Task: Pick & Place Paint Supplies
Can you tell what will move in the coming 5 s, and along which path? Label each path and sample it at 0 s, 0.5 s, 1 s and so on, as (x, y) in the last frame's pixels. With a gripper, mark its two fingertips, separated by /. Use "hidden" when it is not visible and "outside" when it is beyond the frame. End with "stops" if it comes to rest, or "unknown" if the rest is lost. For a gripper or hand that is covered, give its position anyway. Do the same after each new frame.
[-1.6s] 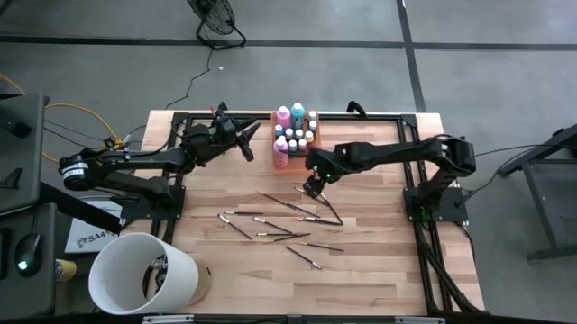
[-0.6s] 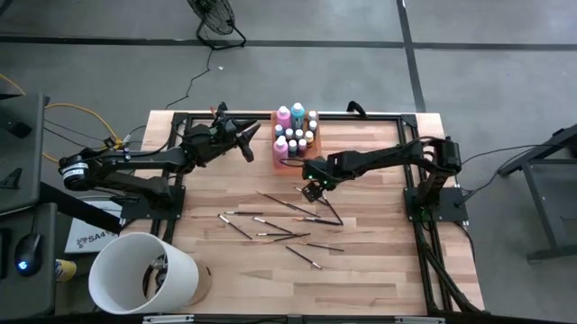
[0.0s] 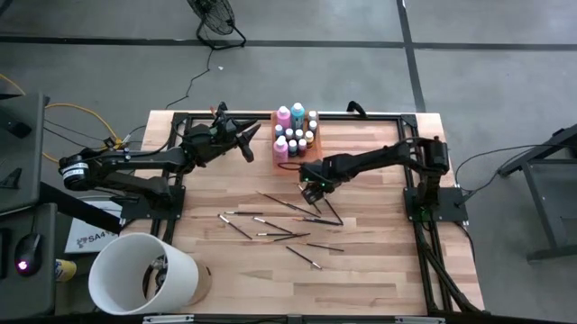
black paintbrush: (331, 207) (332, 207) (333, 207) (334, 207) (334, 206) (329, 195) (307, 174) (282, 160) (277, 160) (272, 159) (270, 159)
robot's left gripper: (257, 120)/(260, 124) (257, 121)/(260, 125) (257, 121)/(260, 125) (257, 121)/(260, 125) (258, 122)/(261, 126) (260, 124)/(263, 129) (267, 138)/(269, 147) (270, 147)/(270, 161) (272, 149)/(271, 164) (271, 152)/(271, 158) (271, 155)/(271, 156)
robot's right gripper: (316, 192)/(324, 187) (317, 191)/(320, 188) (317, 192)/(319, 191) (318, 193)/(318, 193) (318, 191)/(318, 191) (312, 180)/(312, 180) (293, 162)/(294, 162) (277, 150)/(277, 150) (267, 150)/(267, 150) stops

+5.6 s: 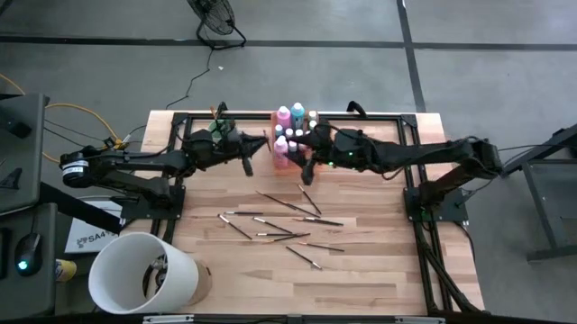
black paintbrush: (268, 142) (234, 117) (219, 119) (218, 121) (217, 123) hidden hidden hidden hidden hidden hidden
robot's left gripper: (268, 137)/(268, 137) (238, 112)/(238, 112) (225, 111)/(225, 111) (222, 115)/(224, 115) (219, 115)/(227, 117) (215, 114)/(228, 117) (227, 104)/(239, 110) (237, 109)/(247, 117) (245, 116)/(253, 126) (249, 122)/(256, 133) (249, 122)/(256, 133)
robot's right gripper: (283, 154)/(289, 141) (314, 149)/(323, 136) (327, 154)/(338, 144) (330, 163)/(338, 153) (328, 168)/(336, 158) (327, 169)/(335, 158) (325, 179)/(331, 167) (328, 188)/(333, 176) (311, 187)/(319, 178) (300, 189)/(309, 183) (296, 189)/(305, 181)

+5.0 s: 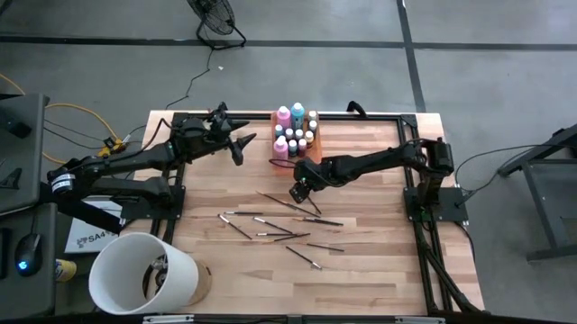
robot's right gripper: (296, 189)/(305, 181) (295, 190)/(304, 182) (290, 191)/(299, 183) (295, 196)/(301, 190) (294, 197)/(300, 191) (293, 188)/(300, 181) (294, 188)/(299, 183) (296, 187)/(300, 184) (297, 186)/(299, 185) (298, 187)/(298, 187) (296, 188)/(296, 188)

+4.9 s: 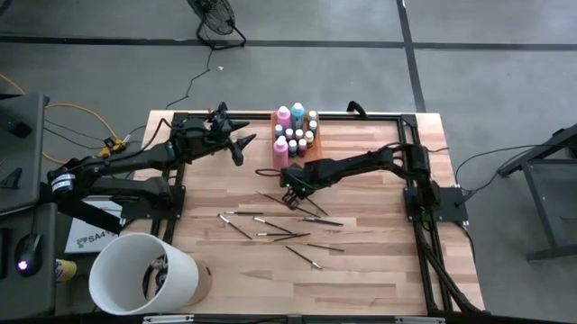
black paintbrush: (313, 202) (299, 183) (277, 160) (256, 149) (250, 148) (252, 143) (253, 137) (237, 128) (220, 120) stops
robot's left gripper: (249, 123)/(256, 134) (251, 125)/(257, 137) (260, 143)/(260, 157) (261, 142)/(260, 156) (261, 144)/(260, 155) (260, 148)/(260, 150) (259, 136)/(259, 136) (237, 116)/(238, 116) (228, 115)/(228, 115) (218, 116)/(219, 117) (215, 116)/(223, 117)
robot's right gripper: (298, 190)/(298, 190) (285, 174)/(285, 174) (267, 146)/(267, 146) (252, 145)/(252, 145) (250, 142)/(250, 142) (250, 142)/(250, 142) (264, 144)/(268, 134) (292, 140)/(299, 128) (303, 146)/(310, 136) (303, 147)/(310, 136) (303, 152)/(309, 141)

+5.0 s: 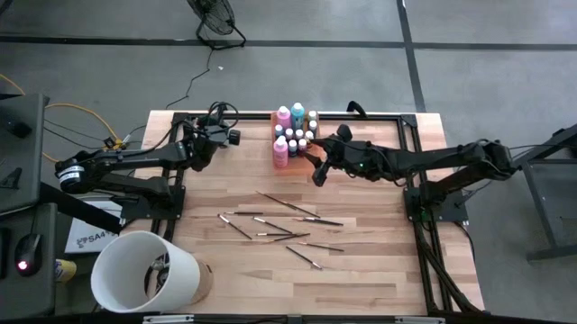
robot's left gripper: (215, 116)/(223, 117) (218, 113)/(227, 116) (227, 117)/(234, 122) (229, 117)/(235, 124) (231, 121)/(236, 128) stops
robot's right gripper: (303, 152)/(309, 141) (315, 168)/(321, 157) (318, 196)/(320, 184) (310, 203)/(312, 191) (297, 211)/(300, 199) (303, 228)/(307, 217) (303, 222)/(307, 212) (304, 226)/(306, 219) (303, 221)/(305, 215) stops

